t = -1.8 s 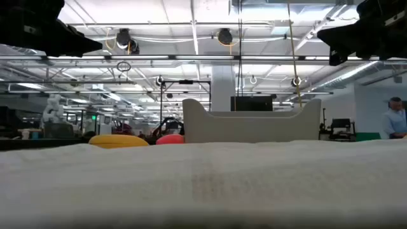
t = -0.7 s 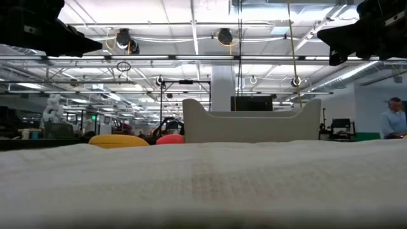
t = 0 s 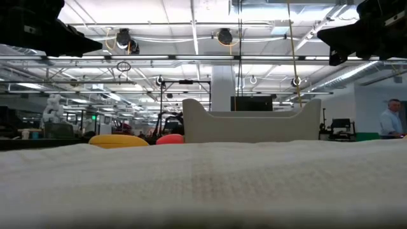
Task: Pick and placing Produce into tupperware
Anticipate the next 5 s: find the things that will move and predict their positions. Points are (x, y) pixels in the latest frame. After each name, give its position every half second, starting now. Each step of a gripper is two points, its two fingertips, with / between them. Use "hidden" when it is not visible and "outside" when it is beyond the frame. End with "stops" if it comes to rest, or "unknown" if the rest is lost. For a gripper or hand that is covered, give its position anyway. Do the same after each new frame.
robot's left gripper: (102, 47)/(102, 47) (102, 47)/(102, 47) (102, 47)/(102, 47) (102, 47)/(102, 47) (105, 23)/(104, 23) (108, 25)/(107, 24) (128, 67)/(128, 67) (134, 81)/(132, 80) (131, 116)/(125, 109) (127, 126)/(113, 117) (127, 142)/(113, 137)

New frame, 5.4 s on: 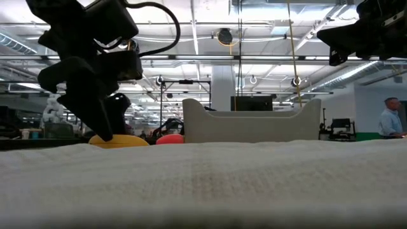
yellow oblong toy vegetable: (119, 142) (119, 142) (119, 142) (121, 137) (124, 131) (140, 99) (164, 73) (185, 66) (211, 71) (240, 80) (241, 90)
robot's left gripper: (127, 144)/(111, 140) (127, 147)/(108, 149) (124, 164)/(105, 170) (125, 157)/(112, 161) (126, 144)/(116, 148) (145, 101)/(141, 102) (172, 85)/(171, 83) (190, 61)/(189, 57) (222, 74)/(221, 71) (246, 87)/(244, 85) (248, 97)/(251, 95)

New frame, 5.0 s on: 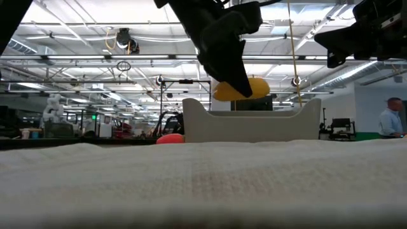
yellow oblong toy vegetable: (241, 90) (241, 109) (238, 109) (237, 111) (236, 113) (236, 114) (238, 113) hidden hidden hidden hidden
robot's left gripper: (248, 97)/(251, 95) (248, 115)/(251, 116) (243, 115)/(246, 118) (242, 119)/(246, 120) (241, 118)/(246, 119) (241, 122)/(245, 123) (244, 120)/(247, 121) (246, 132)/(249, 134) (245, 142)/(248, 143) (245, 142)/(249, 143) (240, 99)/(242, 96)

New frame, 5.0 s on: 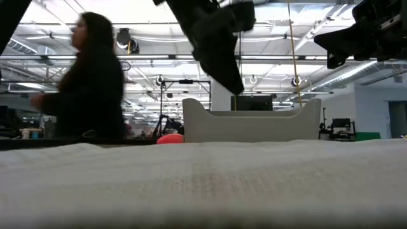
robot's left gripper: (240, 94)/(242, 91) (229, 64)/(229, 64) (211, 36)/(211, 36) (175, 64)/(175, 64) (143, 74)/(143, 74) (127, 66)/(127, 65) stops
robot's right gripper: (314, 41)/(314, 41) (315, 41)/(315, 41) (315, 41)/(315, 41) (315, 41)/(315, 41) (315, 42)/(315, 42) (313, 44)/(313, 44) (310, 45)/(310, 45) (310, 46)/(310, 46) (310, 46)/(310, 46) (309, 46)/(309, 46) (308, 42)/(305, 47)

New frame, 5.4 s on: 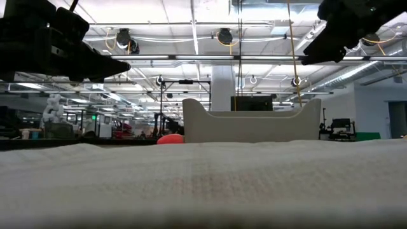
robot's right gripper: (304, 54)/(303, 63) (324, 75)/(327, 80) (364, 93)/(365, 97) (384, 106)/(379, 105) (396, 108)/(387, 105) outside/(404, 116) outside/(401, 121) outside outside outside outside

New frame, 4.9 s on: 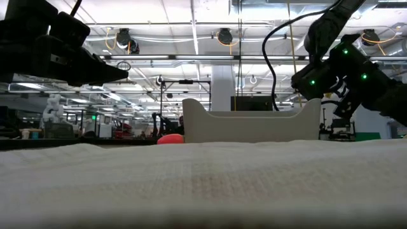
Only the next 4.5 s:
orange-yellow toy produce: (406, 139) hidden hidden hidden hidden hidden hidden hidden hidden (391, 137)
robot's left gripper: (127, 73)/(126, 73) (127, 74)/(126, 74) (127, 79)/(125, 78) stops
robot's right gripper: outside outside/(404, 121) outside outside outside outside outside outside outside (396, 133)/(394, 129)

